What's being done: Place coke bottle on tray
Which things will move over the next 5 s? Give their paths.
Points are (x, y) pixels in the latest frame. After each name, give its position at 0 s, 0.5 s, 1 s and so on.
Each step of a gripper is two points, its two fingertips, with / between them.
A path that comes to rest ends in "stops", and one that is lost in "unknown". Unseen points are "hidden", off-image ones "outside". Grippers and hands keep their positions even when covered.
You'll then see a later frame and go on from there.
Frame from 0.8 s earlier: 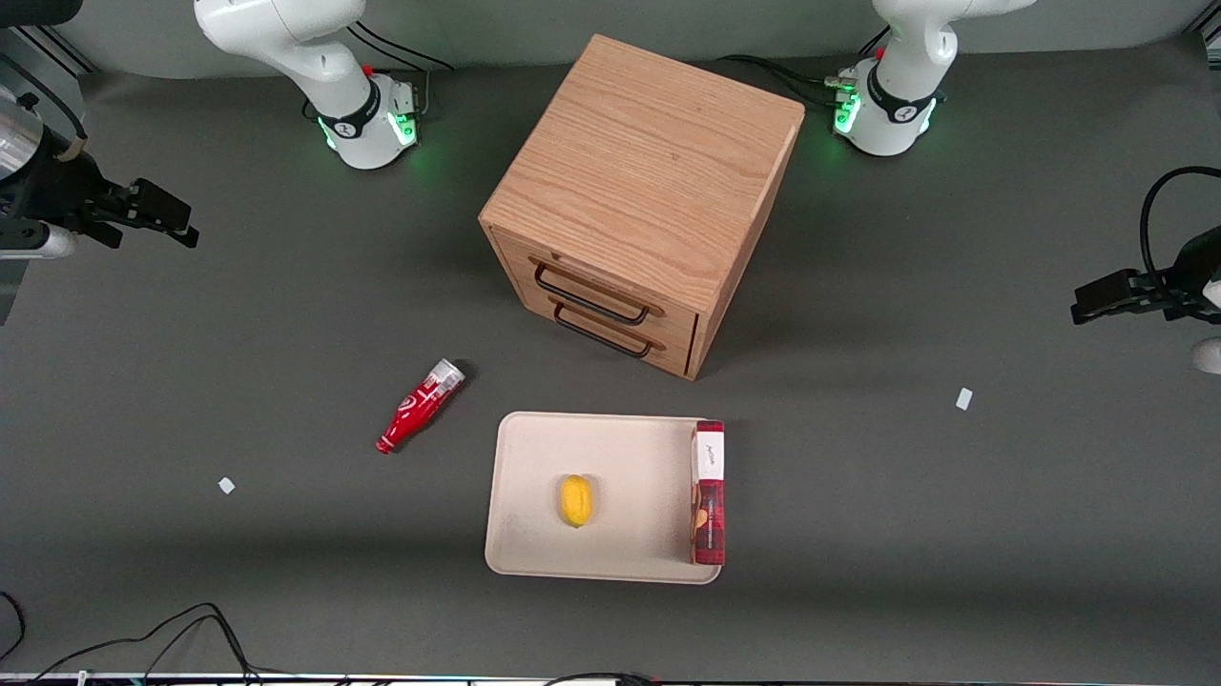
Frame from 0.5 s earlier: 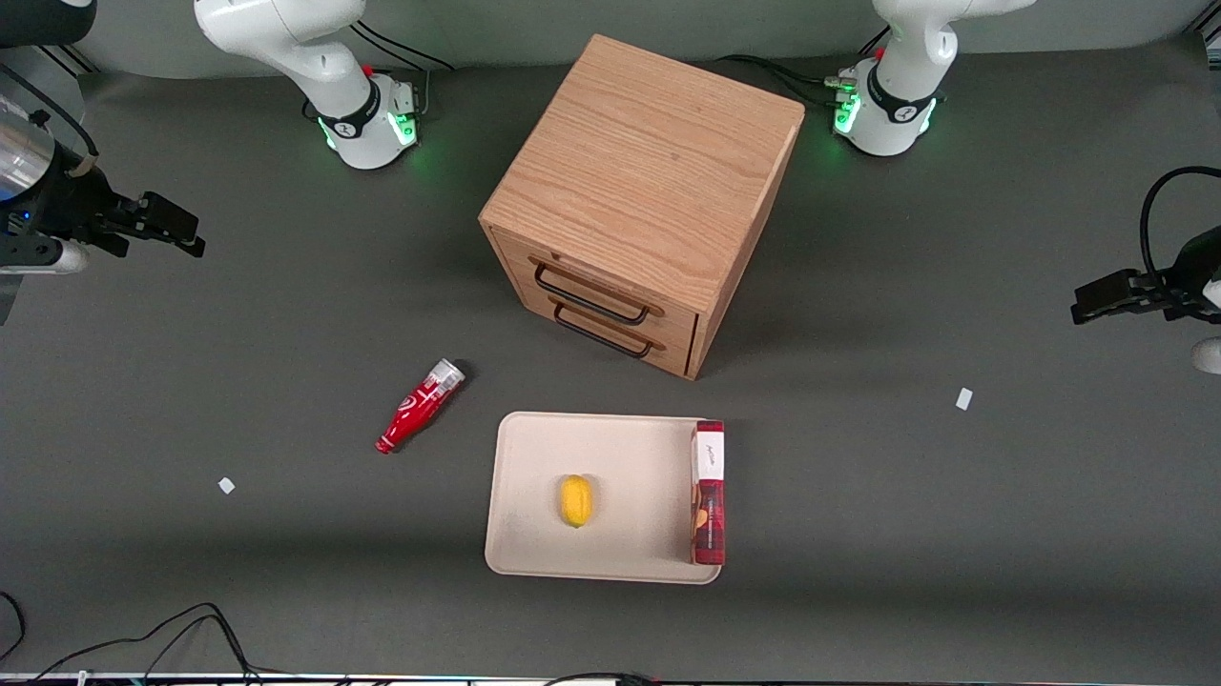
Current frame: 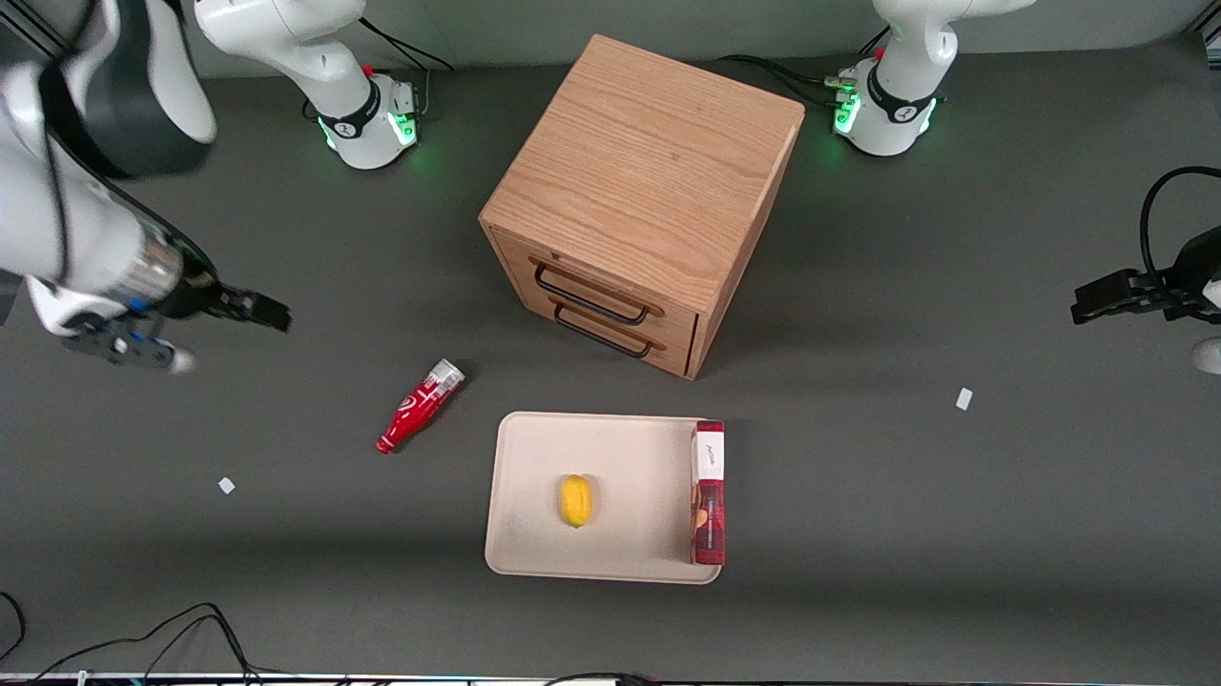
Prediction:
red coke bottle: (422, 404) (422, 404) (422, 404) (423, 406) (422, 410) (408, 432) (424, 471) (471, 505) (498, 510) (511, 508) (518, 507)
gripper: (229, 313)/(288, 327) (363, 375)/(406, 404) (393, 390)/(430, 418) (408, 395)/(443, 422) (421, 401)/(442, 417) (413, 410)/(438, 423) (396, 469)/(428, 477) (466, 504)/(499, 505) (487, 507)/(518, 507) (494, 507)/(530, 507) (490, 510)/(536, 510)

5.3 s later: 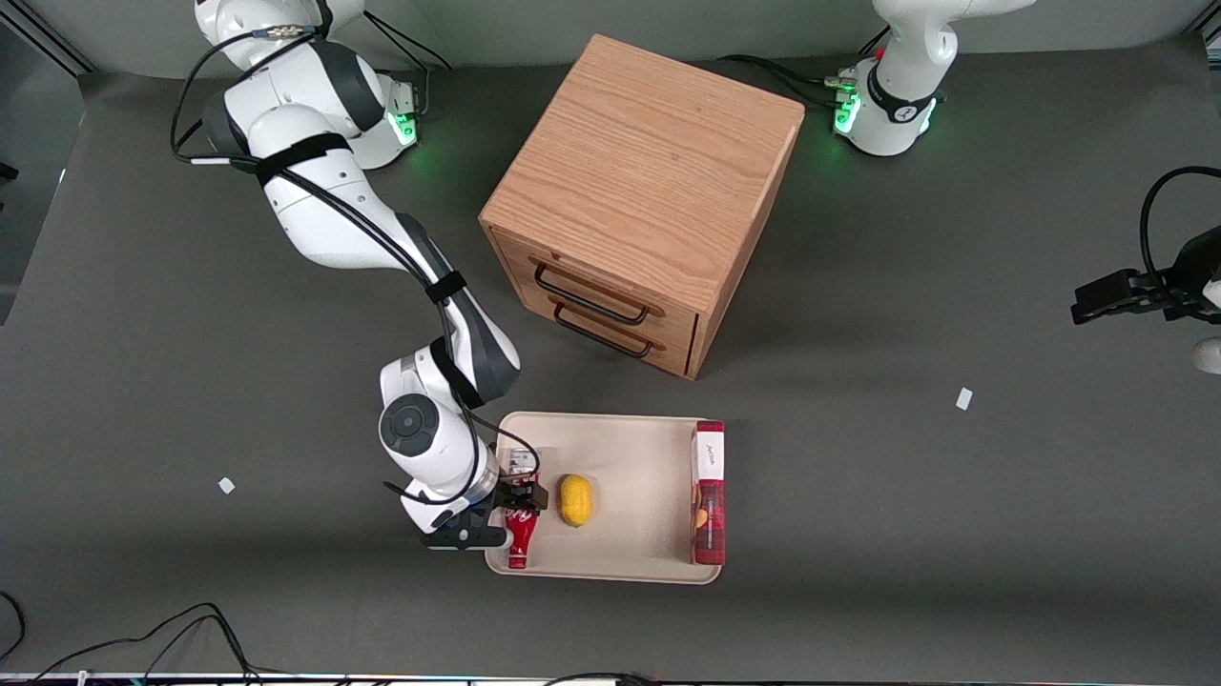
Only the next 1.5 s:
red coke bottle: (521, 507) (532, 507) (543, 507) (547, 507)
gripper: (486, 512)/(538, 512) (436, 503)/(495, 503) (327, 443)/(392, 442) (208, 359)/(272, 359)

